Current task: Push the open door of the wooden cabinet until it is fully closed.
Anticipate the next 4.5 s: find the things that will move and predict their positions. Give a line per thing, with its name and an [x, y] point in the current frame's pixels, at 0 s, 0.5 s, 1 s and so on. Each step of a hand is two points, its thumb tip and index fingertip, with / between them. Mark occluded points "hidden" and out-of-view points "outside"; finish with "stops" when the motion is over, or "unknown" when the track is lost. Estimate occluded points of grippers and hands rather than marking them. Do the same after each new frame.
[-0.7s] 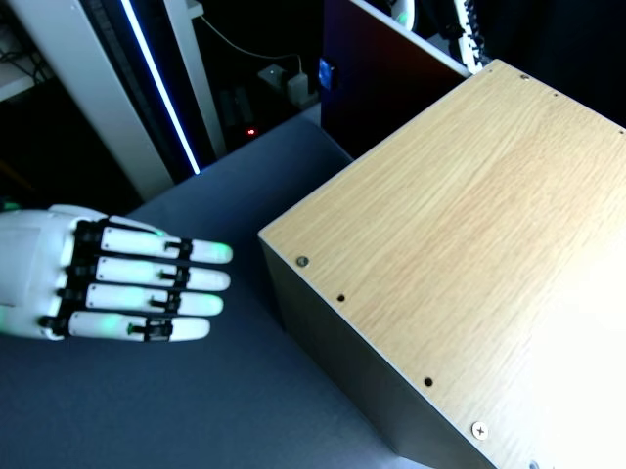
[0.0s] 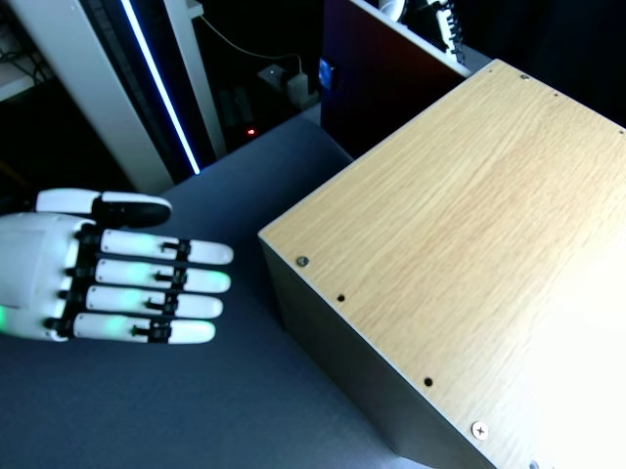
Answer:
red-brown cabinet door: [381, 97] [373, 102] [364, 107] [350, 120] [342, 133] [339, 140] hidden hidden hidden hidden
right robot hand: [384, 20]/[454, 66] [374, 28]/[441, 68] [364, 36]/[428, 69] [352, 42]/[411, 68] [336, 51]/[391, 72] [328, 71]/[381, 89] [330, 82]/[383, 104] [332, 94]/[384, 119] [341, 59]/[391, 101] [346, 38]/[394, 90]

